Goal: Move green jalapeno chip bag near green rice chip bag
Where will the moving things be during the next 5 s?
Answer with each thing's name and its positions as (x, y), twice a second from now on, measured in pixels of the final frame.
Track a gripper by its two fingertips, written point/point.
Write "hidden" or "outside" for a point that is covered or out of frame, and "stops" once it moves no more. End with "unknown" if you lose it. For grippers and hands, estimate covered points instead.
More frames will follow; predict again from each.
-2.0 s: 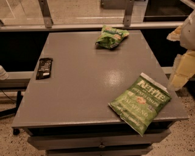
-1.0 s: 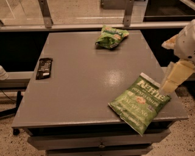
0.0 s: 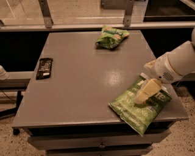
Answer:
green Kettle jalapeno chip bag: (140, 104) (141, 103) (142, 99) (144, 92) (147, 84) (149, 74) (149, 62) (150, 49) (146, 41) (140, 37) (133, 36)
robot gripper with yellow fingers: (136, 101)/(144, 66) (135, 98)/(142, 74) (135, 91)/(138, 80) (138, 81)/(140, 73) (141, 71)/(142, 66) (144, 60)/(144, 58) (147, 49)/(148, 47) (150, 37)/(151, 35) (147, 30)/(148, 29) (142, 26)/(143, 25) (135, 25)/(135, 24)

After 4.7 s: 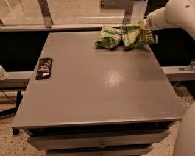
green Kettle jalapeno chip bag: (138, 36) (130, 36) (123, 36) (121, 38) (125, 41) (131, 44) (136, 45) (136, 46) (135, 48) stops
crumpled green rice chip bag: (112, 37) (110, 37) stops
robot gripper with yellow fingers: (140, 25)/(141, 23) (132, 26)/(133, 24) (124, 27)/(125, 25) (123, 29)/(124, 27) (128, 32)/(128, 30) (133, 35)/(134, 33) (138, 36)/(138, 34) (135, 37)/(138, 34) (126, 40)/(135, 34) (127, 41)/(138, 34) (131, 45)/(142, 39)

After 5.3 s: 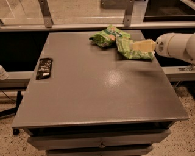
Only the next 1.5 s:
robot gripper with yellow fingers: (129, 46)/(141, 41) (137, 52)/(150, 47) (150, 60)/(167, 53) (144, 61)/(165, 44)

